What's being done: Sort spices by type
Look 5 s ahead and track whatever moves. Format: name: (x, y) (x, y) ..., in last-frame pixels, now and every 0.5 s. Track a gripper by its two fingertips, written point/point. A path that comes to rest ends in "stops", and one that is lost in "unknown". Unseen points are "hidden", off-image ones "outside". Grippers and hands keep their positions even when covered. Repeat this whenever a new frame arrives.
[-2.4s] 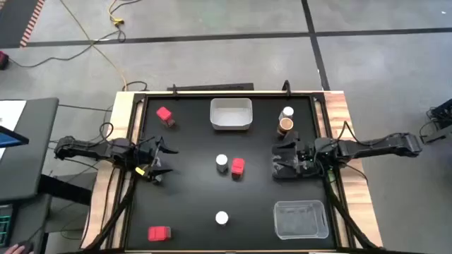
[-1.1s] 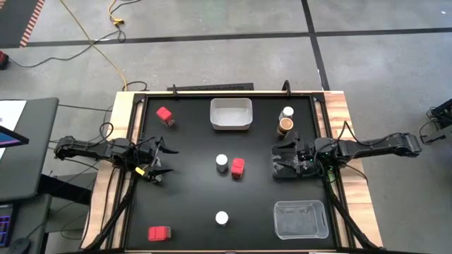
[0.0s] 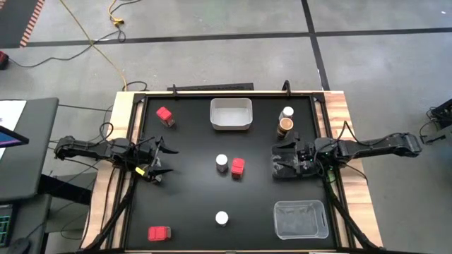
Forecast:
robot's left gripper: (178, 156)/(174, 172) (178, 156)/(174, 171) (176, 145)/(173, 161) (190, 133)/(191, 149) (210, 132)/(209, 149) (209, 133)/(208, 150) (207, 135)/(206, 152) (198, 129)/(200, 144) (169, 114)/(179, 123) (157, 107)/(168, 114) (157, 96)/(168, 105)

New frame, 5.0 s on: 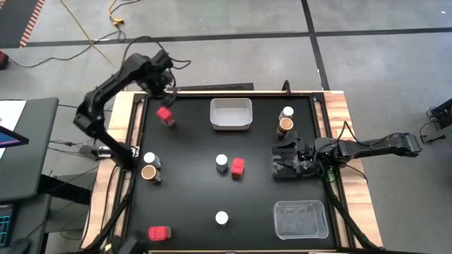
red-lidded spice jar: (166, 117) (166, 117) (166, 117) (166, 117) (166, 117) (166, 117) (166, 117) (166, 117) (166, 117) (174, 111) (185, 103)
robot's left gripper: (157, 96)/(168, 105) (152, 104)/(167, 107) (157, 116)/(172, 114) (158, 115)/(172, 110) (158, 114)/(171, 107) (161, 120)/(174, 112) (162, 121)/(173, 113) (159, 119)/(170, 111) (161, 118)/(168, 112) (161, 115)/(170, 113) (170, 109)/(179, 111)

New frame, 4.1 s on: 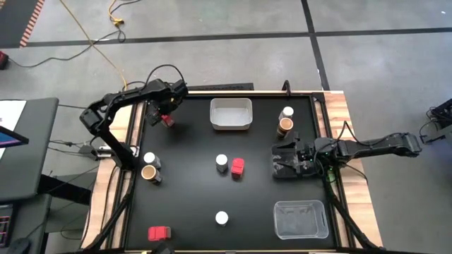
red-lidded spice jar: (166, 117) (177, 109) (187, 101) (210, 85) (226, 103) (231, 116) stops
robot's left gripper: (161, 118)/(168, 112) (162, 115)/(171, 114) (174, 105)/(183, 108) (205, 77)/(211, 84) (227, 92)/(228, 102) (223, 98)/(223, 106) (224, 99)/(224, 106) (229, 89)/(230, 97) (206, 99)/(212, 106) (223, 117)/(229, 123) (221, 110)/(234, 117)

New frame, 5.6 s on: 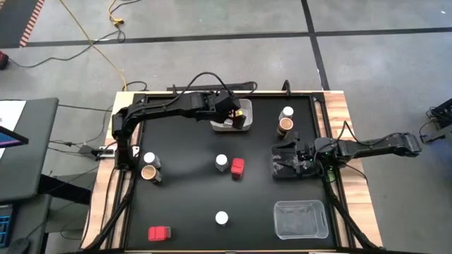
red-lidded spice jar: (232, 117) (232, 117) (232, 117) (232, 117) (232, 117) (231, 117) (230, 111) (222, 110) (215, 127) (211, 138) (203, 126)
robot's left gripper: (224, 112)/(239, 119) (227, 106)/(241, 111) (227, 113)/(241, 118) (225, 115)/(239, 120) (225, 118)/(239, 123) (227, 118)/(238, 121) (229, 112)/(240, 115) (219, 102)/(233, 107) (207, 133)/(219, 139) (208, 143)/(218, 153) (195, 117)/(205, 128)
robot's right gripper: (277, 163)/(277, 147) (277, 163)/(277, 147) (277, 163)/(277, 147) (277, 163)/(277, 147) (277, 163)/(277, 147) (277, 163)/(277, 147) (277, 163)/(277, 147) (277, 163)/(277, 147) (277, 163)/(277, 147) (276, 157)/(276, 143) (263, 138)/(265, 123)

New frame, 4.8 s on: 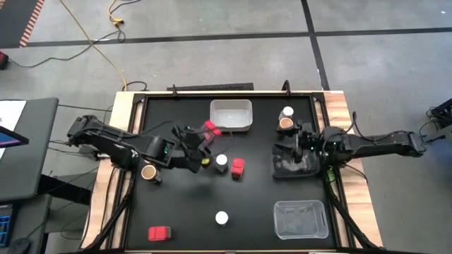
red-lidded spice jar: (209, 132) (195, 117) (197, 114) (200, 111) (202, 109) (202, 109) (202, 109) (202, 109) (209, 109) (227, 105) (238, 104)
robot's left gripper: (203, 128)/(213, 140) (195, 112)/(202, 123) (201, 108)/(208, 121) (200, 105)/(208, 118) (201, 104)/(209, 116) (201, 104)/(209, 116) (202, 104)/(210, 118) (201, 105)/(210, 120) (199, 103)/(209, 119) (191, 102)/(202, 117) (187, 103)/(199, 115)
robot's right gripper: (274, 144)/(275, 130) (238, 126)/(246, 113) (211, 109)/(222, 98) (202, 114)/(213, 104) (202, 112)/(212, 103) (203, 110)/(211, 103) (203, 110)/(210, 104) (204, 110)/(211, 104) (209, 109)/(216, 102) (231, 108)/(236, 99) (240, 109)/(241, 100)

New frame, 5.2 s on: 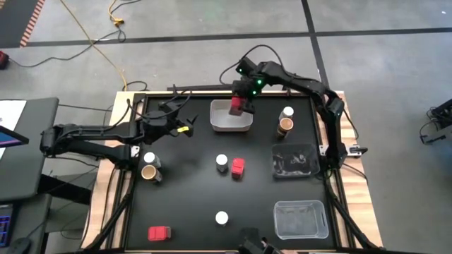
robot's right gripper: (237, 110)/(237, 101) (237, 110)/(236, 101) (239, 113)/(238, 104) (240, 112)/(240, 103) (240, 112)/(239, 103) (240, 113)/(239, 103) (240, 110)/(240, 99) (250, 93)/(255, 83) (275, 107)/(285, 100) (282, 120)/(293, 115) (280, 124)/(291, 119)

